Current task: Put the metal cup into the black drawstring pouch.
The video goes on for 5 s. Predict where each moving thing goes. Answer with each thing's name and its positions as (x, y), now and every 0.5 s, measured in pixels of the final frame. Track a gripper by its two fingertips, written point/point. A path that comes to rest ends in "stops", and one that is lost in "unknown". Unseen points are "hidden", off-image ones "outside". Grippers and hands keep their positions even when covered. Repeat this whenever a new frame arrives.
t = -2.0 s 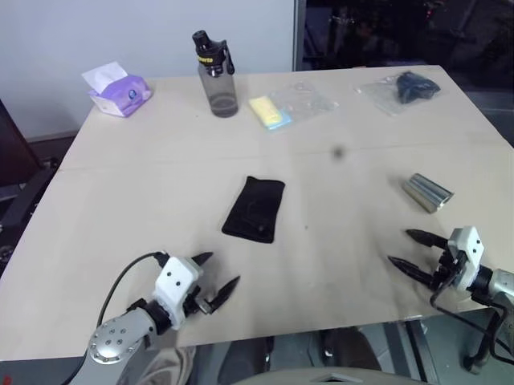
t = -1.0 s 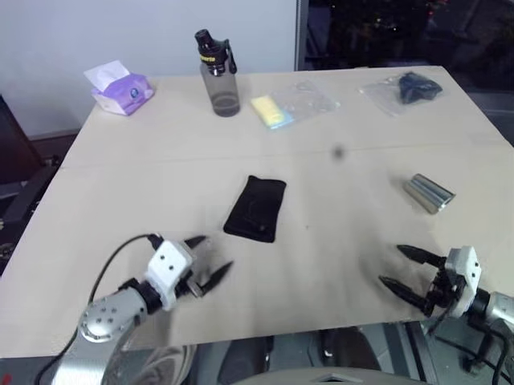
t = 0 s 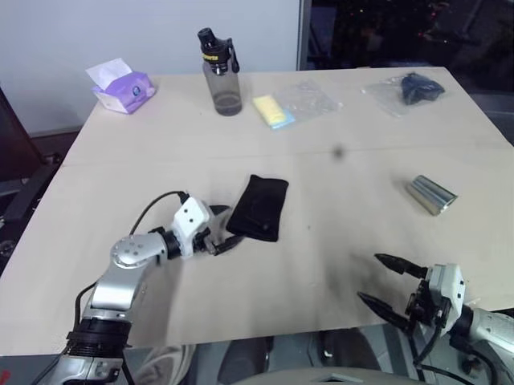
black drawstring pouch: (259, 209) (267, 217) (288, 207) (299, 197) (304, 191) (308, 184) (300, 179) (288, 172) (287, 169) (284, 148) (293, 146)
metal cup: (433, 196) (433, 196) (433, 196) (434, 197) (376, 206) (318, 216) (309, 212) (311, 184) (309, 188) (310, 162) (310, 149)
left gripper: (230, 207)/(245, 235) (234, 218)/(238, 223) (259, 205)/(262, 209) (273, 195)/(275, 200) (278, 189)/(281, 193) (284, 183)/(286, 187) (285, 177)/(288, 181) (290, 173)/(292, 177) (298, 178)/(300, 182) (301, 164)/(304, 168) (308, 170)/(310, 174)
right gripper: (357, 292)/(373, 255) (353, 289)/(373, 253) (410, 237)/(445, 224) (414, 201)/(425, 197) (362, 217)/(371, 211) (310, 233)/(316, 224) (303, 227)/(310, 219) (301, 197)/(309, 191) (300, 201)/(308, 192) (300, 174)/(308, 164) (312, 148)/(320, 141)

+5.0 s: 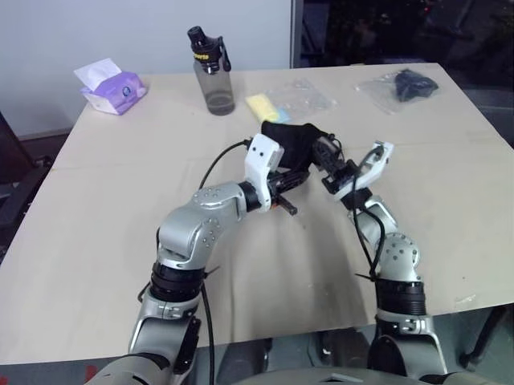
black drawstring pouch: (293, 146) (293, 145) (294, 144) (295, 141) (293, 158) (292, 174) (296, 188) (295, 189) (292, 190) (293, 184) (316, 179)
metal cup: (310, 149) hidden hidden hidden hidden hidden (308, 191) (307, 192) (304, 194) (304, 187) hidden
left gripper: (308, 170)/(310, 174) (309, 171)/(311, 175) (310, 171)/(313, 175) (311, 172)/(313, 176) (310, 173)/(312, 178) (309, 175)/(311, 179) (310, 176)/(312, 179) (308, 179)/(310, 182) (303, 182)/(305, 185) (299, 181)/(301, 185) (300, 154)/(315, 164)
right gripper: (312, 148)/(320, 141) (312, 151)/(319, 144) (312, 154)/(319, 147) (313, 156)/(324, 148) (320, 181)/(330, 164) (326, 207)/(335, 181) (325, 218)/(337, 187) (324, 204)/(341, 179) (332, 180)/(336, 175) (351, 152)/(355, 148) (325, 87)/(330, 81)

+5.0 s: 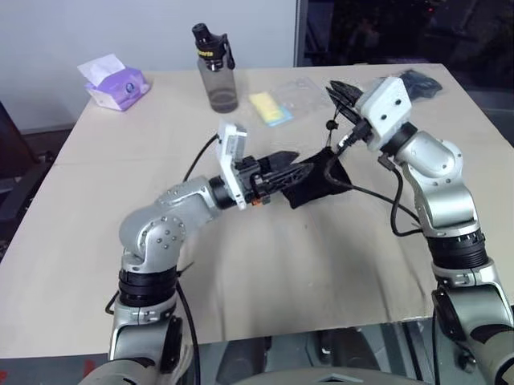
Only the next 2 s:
black drawstring pouch: (316, 179) (305, 178) (307, 176) (308, 174) (309, 172)
left gripper: (300, 154)/(315, 164) (303, 114)/(321, 124) (306, 128)/(320, 136) (310, 145)/(319, 152) (313, 162)/(317, 167)
right gripper: (325, 87)/(330, 81) (303, 94)/(307, 87) (317, 68)/(322, 62) (335, 34)/(341, 31) (353, 0)/(361, 0)

